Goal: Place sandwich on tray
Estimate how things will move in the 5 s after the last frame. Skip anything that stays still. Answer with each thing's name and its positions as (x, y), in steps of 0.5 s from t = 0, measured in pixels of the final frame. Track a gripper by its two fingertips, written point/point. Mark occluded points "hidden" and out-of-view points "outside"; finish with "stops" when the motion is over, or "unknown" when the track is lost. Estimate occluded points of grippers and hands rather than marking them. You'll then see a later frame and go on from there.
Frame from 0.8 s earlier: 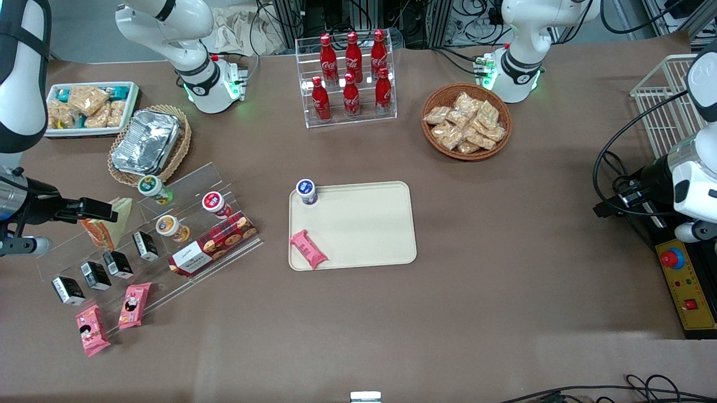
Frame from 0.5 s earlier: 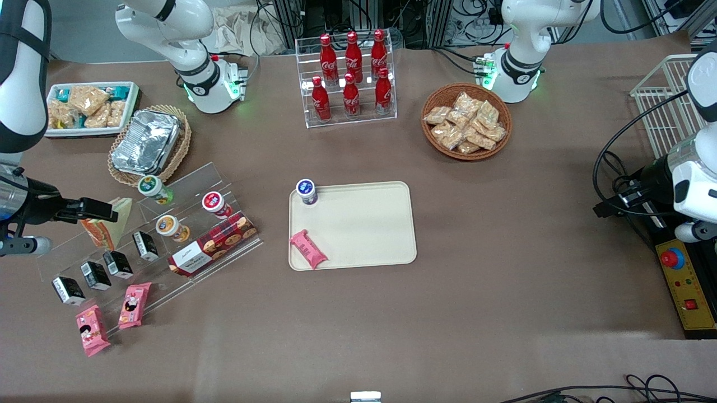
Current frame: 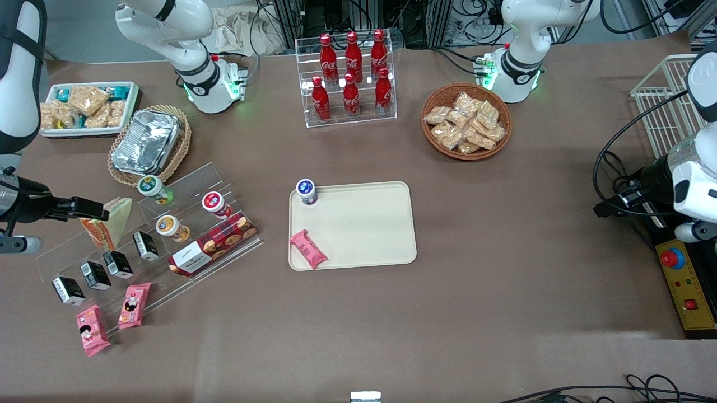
triangular wrapped sandwich: (108, 222) (108, 222) (108, 222) (108, 222) (108, 222) (110, 222) (107, 222) (84, 216) (127, 222) (212, 220) (291, 229)
gripper: (69, 217)/(106, 216) (33, 209)/(70, 211) (54, 218)/(90, 220) (76, 219)/(109, 220) (84, 221)/(115, 221) (87, 227)/(111, 228) (92, 227)/(100, 227) (64, 220)/(71, 219) (102, 226)/(109, 224) (203, 210)/(209, 207) (283, 224)/(288, 219)

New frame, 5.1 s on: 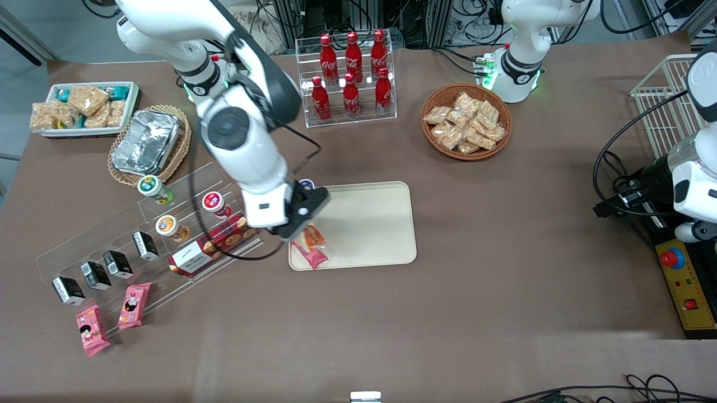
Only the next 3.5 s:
triangular wrapped sandwich: (311, 233) (356, 233) (368, 235) (355, 245) stops
gripper: (302, 228)/(306, 224) (347, 225)/(350, 221) (361, 231)/(364, 227) (359, 239)/(361, 235) (358, 246)/(364, 234) (322, 255)/(343, 228) (254, 242)/(288, 222) (188, 224)/(227, 212)

